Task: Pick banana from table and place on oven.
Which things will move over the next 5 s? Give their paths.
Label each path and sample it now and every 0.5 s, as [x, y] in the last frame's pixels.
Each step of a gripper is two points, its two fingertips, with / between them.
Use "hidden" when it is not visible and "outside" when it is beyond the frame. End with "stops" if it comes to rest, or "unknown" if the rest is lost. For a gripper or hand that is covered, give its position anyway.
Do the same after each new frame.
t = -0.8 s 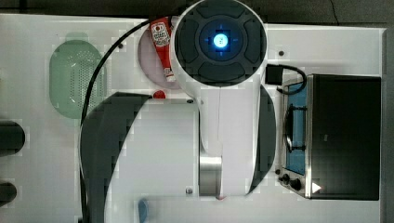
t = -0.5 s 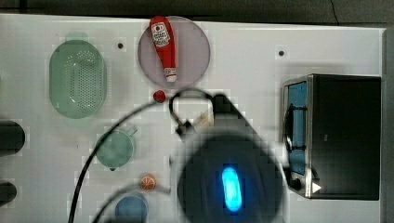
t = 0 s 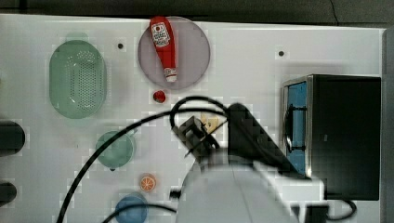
peeled yellow toy banana: [206, 126] [206, 126] hidden hidden hidden hidden hidden hidden hidden [258, 127] [262, 154]
gripper: [234, 175]/[201, 134] [226, 153]/[205, 124] [219, 147]/[200, 124] [211, 140]/[195, 119] [210, 153]/[195, 135] [206, 144]/[198, 134] [201, 141]/[195, 134] [204, 134]/[196, 124] [230, 119]/[222, 107] [325, 136]/[316, 124] [360, 149]/[352, 141]

